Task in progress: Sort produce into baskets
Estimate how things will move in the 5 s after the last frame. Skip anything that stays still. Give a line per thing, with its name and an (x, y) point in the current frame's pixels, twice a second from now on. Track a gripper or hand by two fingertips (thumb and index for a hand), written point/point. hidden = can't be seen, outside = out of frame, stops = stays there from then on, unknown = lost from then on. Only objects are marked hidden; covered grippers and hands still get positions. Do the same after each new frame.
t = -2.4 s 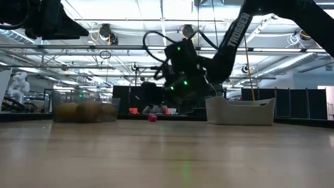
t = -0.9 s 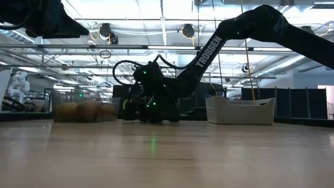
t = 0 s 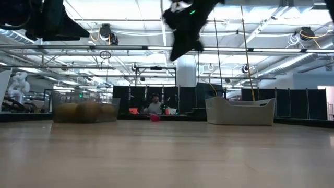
small red fruit: (154, 118) (154, 118) (154, 118) (154, 118) hidden hidden hidden hidden (156, 97) (192, 83) (215, 81)
human hand: outside outside outside outside (246, 125)/(256, 112) (239, 122)/(250, 107) (222, 115)/(235, 97) outside outside outside outside
robot's left gripper: (80, 38)/(89, 36) (80, 38)/(89, 36) (81, 39)/(90, 37) (81, 39)/(90, 38) (82, 37)/(91, 36) (83, 37)/(92, 36) (83, 37)/(92, 36) (82, 37)/(92, 36) (82, 37)/(92, 36) (82, 39)/(91, 38) (81, 47)/(91, 48)
robot's right gripper: (168, 62)/(169, 62) (169, 65)/(169, 65) (158, 87)/(162, 90) (145, 103)/(150, 103) (147, 117)/(154, 117) (146, 117)/(153, 117) (145, 117)/(147, 117) (146, 117)/(146, 117) (143, 92)/(144, 91) (183, 83)/(184, 83) (209, 84)/(209, 84)

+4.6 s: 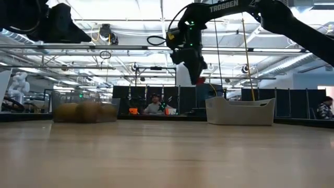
small red fruit: (199, 80) (219, 84) (232, 91) hidden hidden hidden hidden hidden hidden hidden hidden
robot's left gripper: (81, 41)/(91, 40) (81, 47)/(91, 48) (84, 48)/(94, 48) (83, 56)/(93, 56) (127, 25)/(129, 16) (123, 21)/(123, 16) (92, 35)/(90, 25) (88, 42)/(84, 30) (88, 41)/(81, 28) (88, 49)/(81, 35) (89, 53)/(86, 41)
robot's right gripper: (193, 84)/(193, 84) (213, 87)/(213, 87) (230, 95)/(233, 94) (228, 68)/(231, 70) (243, 46)/(244, 52) (247, 53)/(245, 59) (238, 46)/(236, 51) (237, 44)/(235, 50) (248, 58)/(245, 64) (250, 56)/(247, 62) (249, 78)/(250, 80)

